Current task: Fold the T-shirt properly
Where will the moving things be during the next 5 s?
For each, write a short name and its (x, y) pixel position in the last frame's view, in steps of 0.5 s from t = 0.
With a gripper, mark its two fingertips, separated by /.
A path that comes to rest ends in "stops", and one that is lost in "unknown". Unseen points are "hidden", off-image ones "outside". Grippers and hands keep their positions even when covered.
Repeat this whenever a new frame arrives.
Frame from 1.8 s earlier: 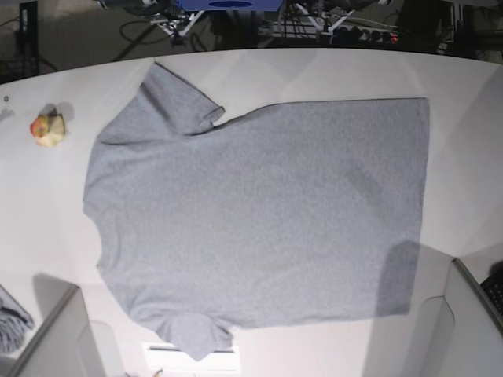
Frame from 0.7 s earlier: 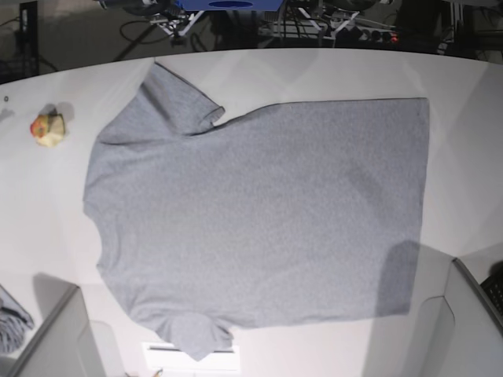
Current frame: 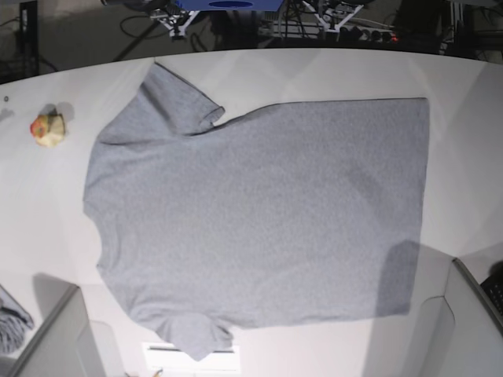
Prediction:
robot's left gripper: (323, 7)/(323, 7) outside outside outside outside (402, 27)/(402, 27) (415, 61)/(415, 61) (426, 73)/(425, 73) (452, 74)/(427, 79) (439, 79)/(419, 88) (456, 78)/(438, 89)
robot's right gripper: (183, 10)/(183, 10) (184, 9)/(183, 9) outside outside outside (88, 34)/(88, 34) (113, 77)/(113, 77) (121, 96)/(107, 90) (130, 98)/(118, 90) (147, 109)/(136, 101) (116, 115)/(106, 105)

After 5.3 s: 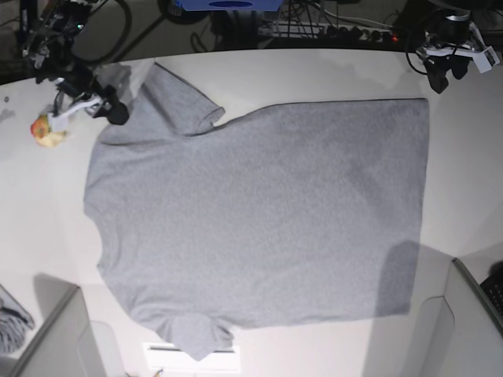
grey T-shirt: (254, 214) (254, 214) (254, 214) (254, 214) (253, 214) (248, 205) (246, 207) (247, 216) (248, 224) (249, 230) (250, 236)
robot's left gripper: (455, 79)/(437, 91) (450, 82)/(434, 95) (435, 87)/(424, 103) (422, 108)/(410, 123) (405, 121)/(405, 122) (411, 120)/(410, 120) (404, 148)/(403, 148) (403, 167)/(402, 168) (402, 177)/(401, 177) (411, 181)/(410, 182) (413, 188)/(412, 189)
robot's right gripper: (121, 122)/(112, 112) (133, 118)/(129, 114) (131, 113)/(131, 112) (131, 113)/(131, 113) (131, 113)/(131, 113) (122, 108)/(121, 108) (122, 140)/(122, 140) (118, 176)/(118, 175) (139, 193)/(138, 193) (127, 208)/(126, 207) (128, 220)/(128, 220)

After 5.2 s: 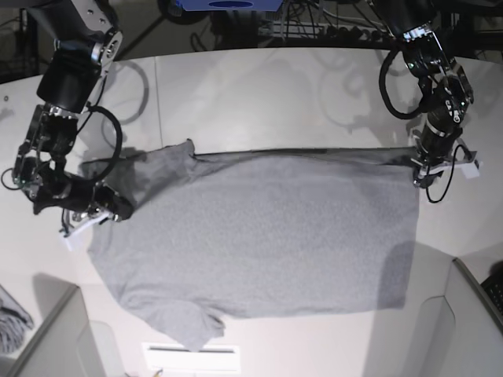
robot's left gripper: (420, 186)/(420, 187) (417, 197)/(417, 198) (415, 212)/(415, 213) (410, 207)/(410, 208) (415, 211)/(414, 212) (416, 208)/(410, 224) (439, 179)/(426, 204) (427, 156)/(421, 181) (421, 165)/(418, 180) (422, 170)/(421, 171) (423, 169)/(422, 170)
robot's right gripper: (127, 219)/(126, 219) (130, 230)/(129, 230) (124, 239)/(123, 239) (122, 237)/(121, 236) (131, 249)/(130, 249) (130, 253)/(116, 242) (84, 220)/(72, 207) (97, 192)/(86, 178) (99, 188)/(90, 173) (98, 184)/(94, 166) (94, 197)/(89, 180)

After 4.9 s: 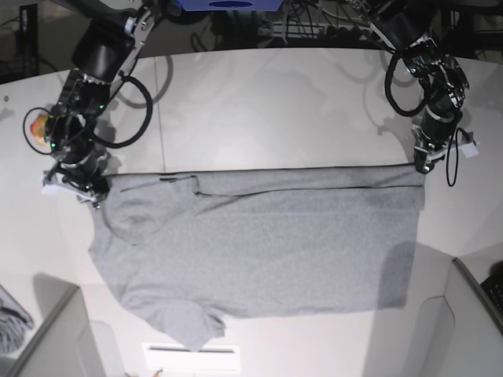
grey T-shirt: (252, 247) (255, 244) (259, 252) (260, 264) (263, 242) (263, 208) (262, 186) (261, 177) (261, 171) (260, 167) (259, 166)
robot's left gripper: (423, 169)/(422, 170) (428, 168)/(428, 169) (440, 219)/(440, 220) (451, 247)/(451, 248) (452, 181)/(451, 182) (444, 136)/(443, 136) (440, 108)/(439, 108) (442, 103)/(442, 104) (441, 93)/(440, 94) (441, 89)/(440, 90) (444, 84)/(436, 93)
robot's right gripper: (95, 197)/(90, 179) (95, 186)/(94, 185) (95, 239)/(95, 238) (86, 263)/(86, 262) (98, 184)/(97, 183) (93, 151)/(93, 150) (92, 123)/(92, 122) (92, 110)/(92, 110) (92, 108)/(92, 107) (92, 102)/(92, 101) (97, 109)/(86, 94)

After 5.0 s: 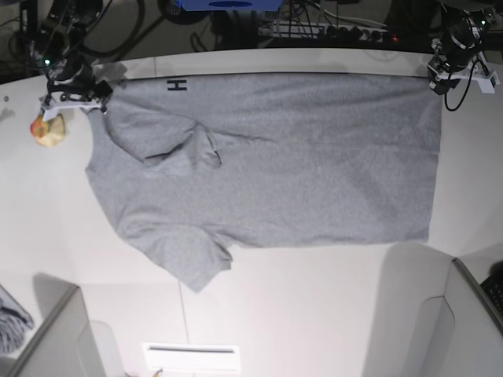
robot's left gripper: (444, 84)/(436, 93) (500, 88)/(485, 108) (442, 145)/(442, 145) (425, 149)/(425, 149) (424, 146)/(424, 146) (424, 145)/(424, 145) (425, 152)/(425, 152) (461, 187)/(442, 211) (457, 221)/(437, 241) (441, 233)/(417, 248) (421, 241)/(404, 251)
robot's right gripper: (97, 109)/(86, 94) (80, 138)/(68, 125) (107, 243)/(89, 236) (127, 274)/(107, 270) (130, 253)/(110, 250) (148, 246)/(129, 246) (137, 247)/(136, 247) stops

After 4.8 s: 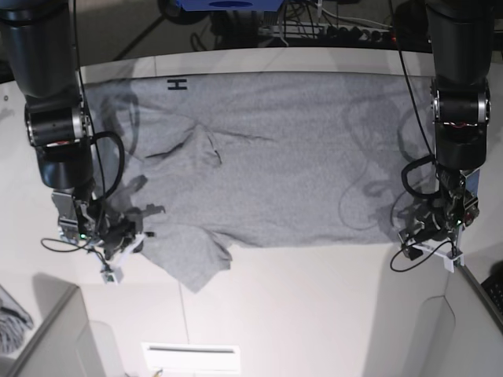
grey T-shirt: (259, 166) (259, 166) (258, 165) (257, 166) (254, 168) (253, 165) (252, 161) (251, 159) (251, 155) (250, 150) (249, 145)
robot's left gripper: (429, 239)/(405, 252) (407, 238)/(406, 239) (410, 230)/(409, 230) (406, 242)/(405, 243) (404, 250)/(402, 251) (423, 237)/(421, 238) (421, 239)/(419, 240) (416, 226)/(414, 227) (414, 226)/(412, 226) (434, 228)/(433, 228) (426, 205)/(424, 206)
robot's right gripper: (136, 249)/(135, 249) (136, 249)/(135, 249) (136, 253)/(135, 253) (135, 261)/(134, 261) (128, 257)/(127, 257) (126, 248)/(125, 248) (123, 255)/(122, 255) (113, 238)/(113, 238) (107, 225)/(106, 225) (108, 222)/(107, 222) (99, 213)/(98, 213)

